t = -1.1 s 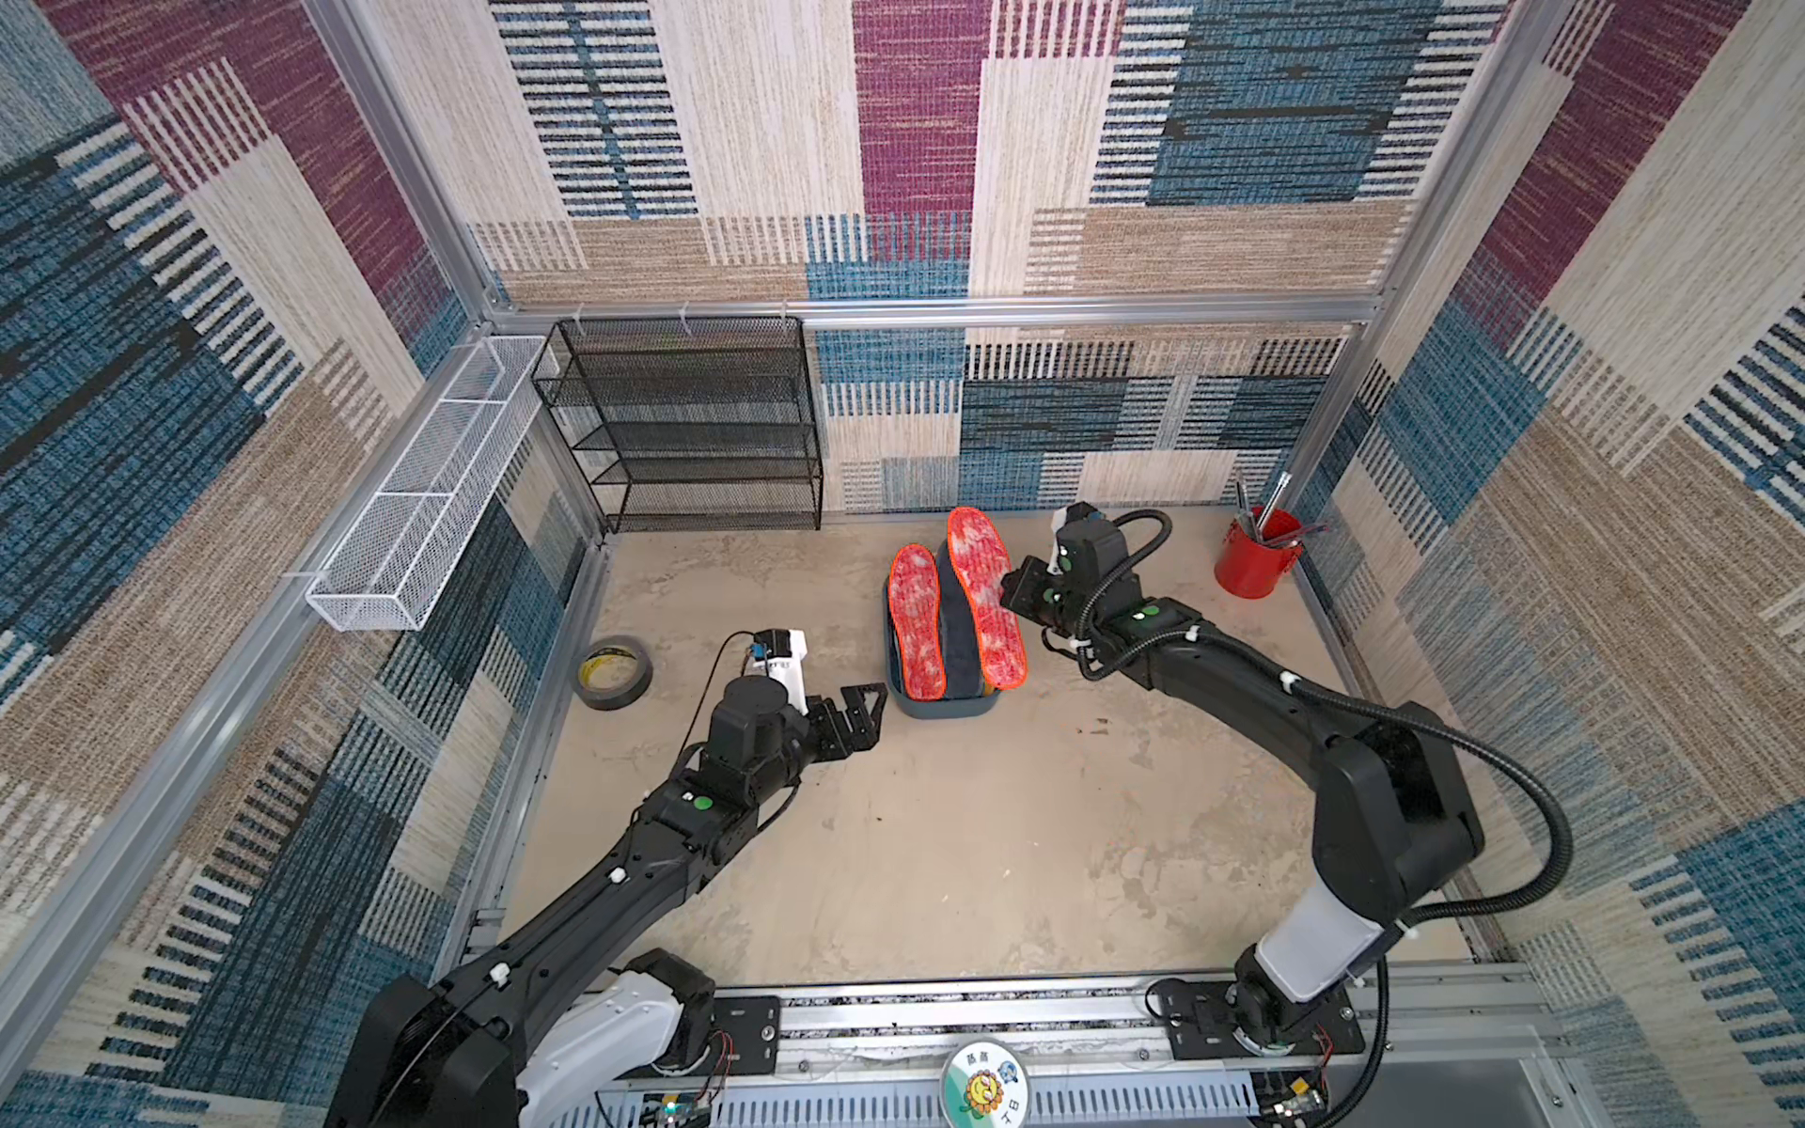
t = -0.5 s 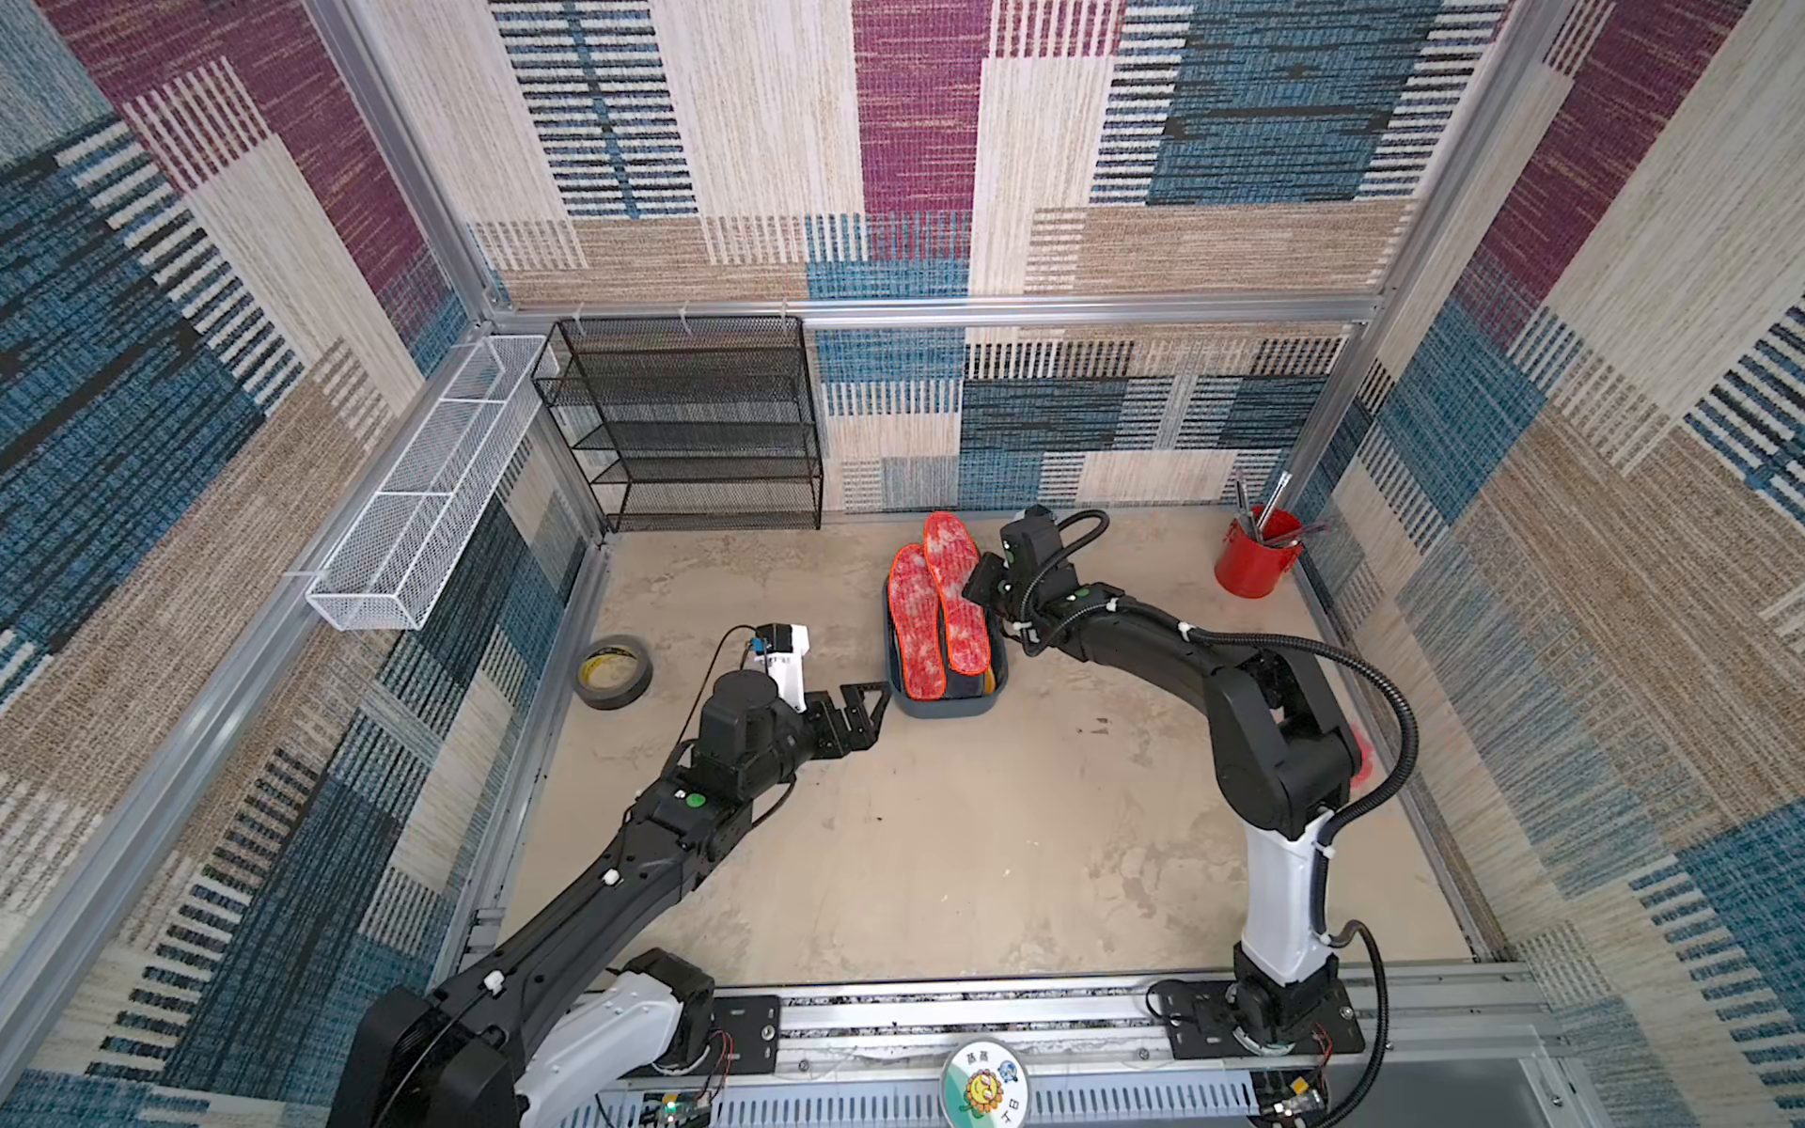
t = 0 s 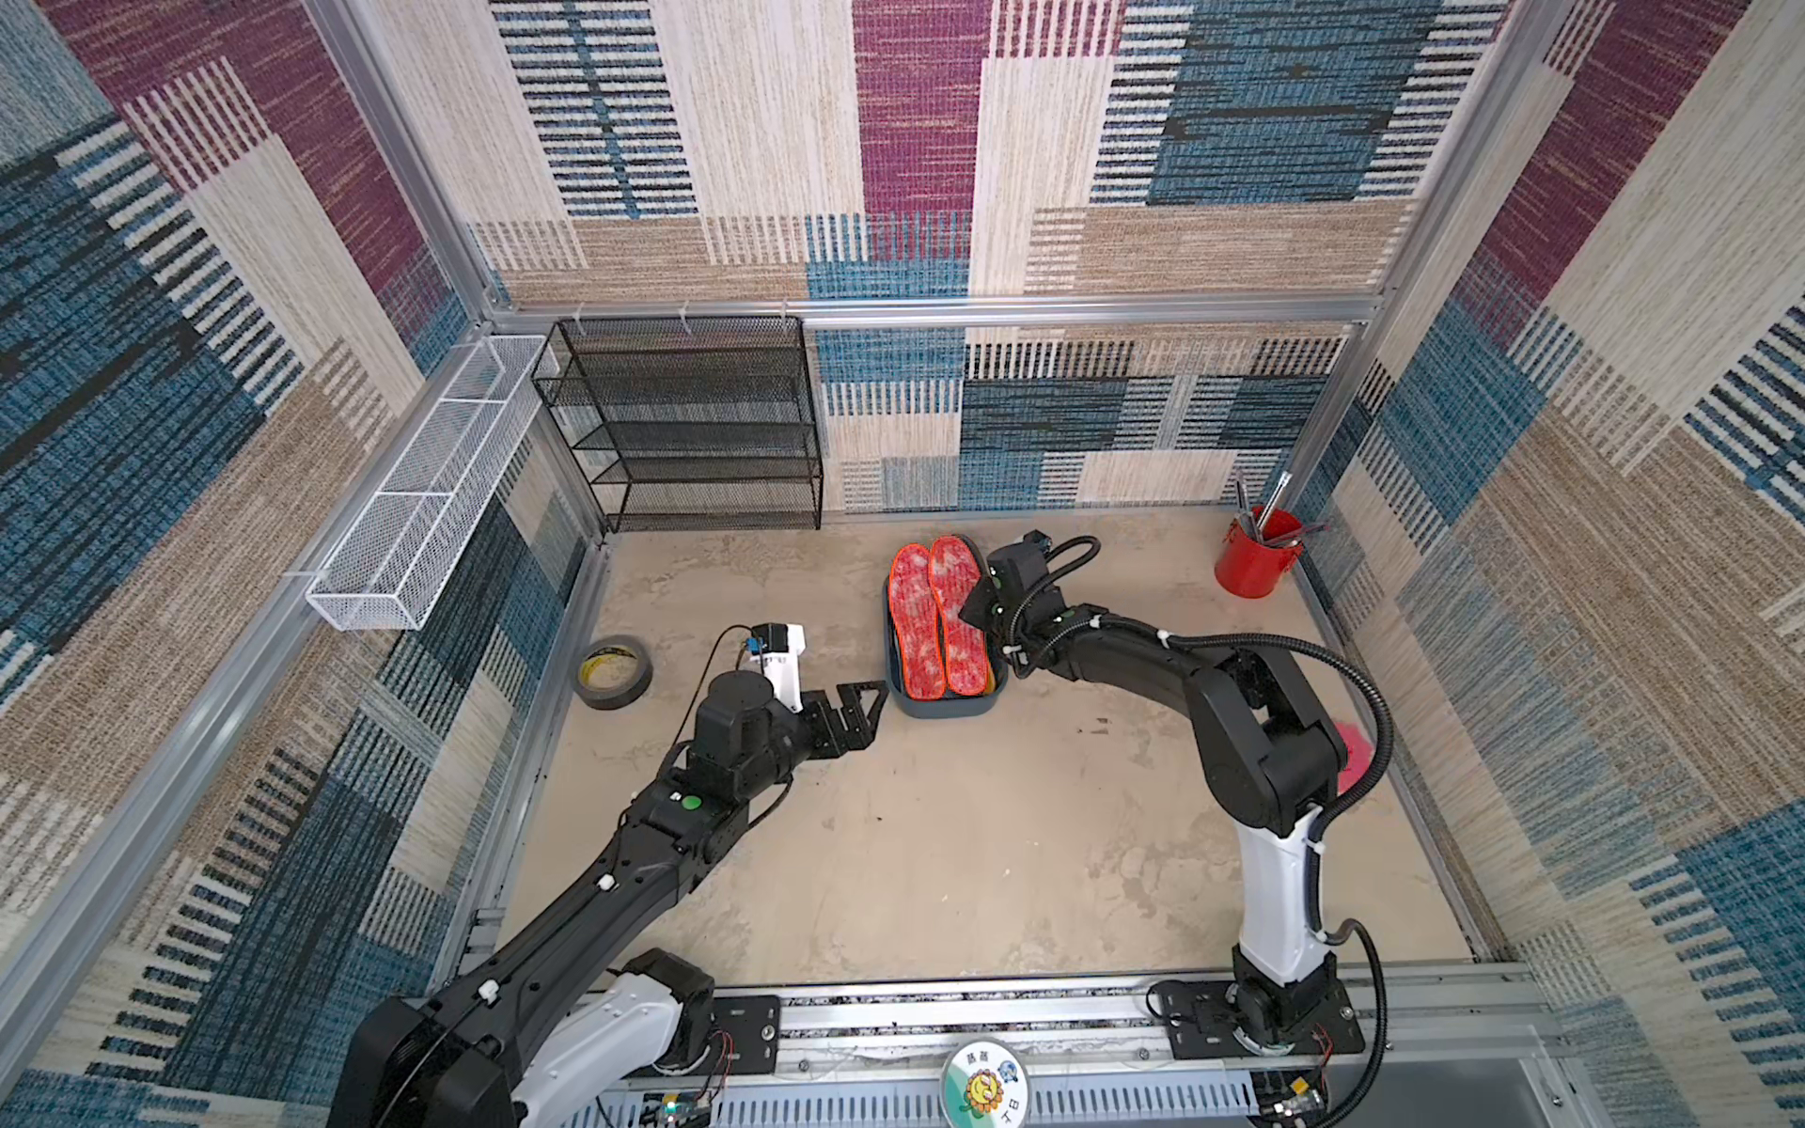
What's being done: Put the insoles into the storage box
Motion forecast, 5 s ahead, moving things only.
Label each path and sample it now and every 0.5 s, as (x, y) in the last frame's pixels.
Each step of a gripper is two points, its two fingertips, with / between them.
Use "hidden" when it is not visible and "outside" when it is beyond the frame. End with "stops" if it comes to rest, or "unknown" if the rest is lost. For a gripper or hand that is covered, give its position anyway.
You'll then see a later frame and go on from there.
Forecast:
robot's left gripper: (826, 694)/(884, 686) (822, 695)/(880, 687) (820, 694)/(878, 686) (813, 695)/(872, 686) (811, 695)/(870, 685) (803, 696)/(862, 685) (802, 700)/(861, 688) (798, 698)/(857, 685) (721, 665)/(798, 658) (651, 675)/(727, 666) (665, 680)/(736, 672)
robot's right gripper: (976, 599)/(978, 600) (960, 593)/(991, 609) (917, 562)/(975, 578) (904, 616)/(962, 623) (896, 547)/(957, 554) (916, 594)/(965, 593) (918, 606)/(965, 604) (911, 540)/(975, 542) (1112, 606)/(1185, 611) (1175, 670)/(1252, 677) (1167, 653)/(1241, 656)

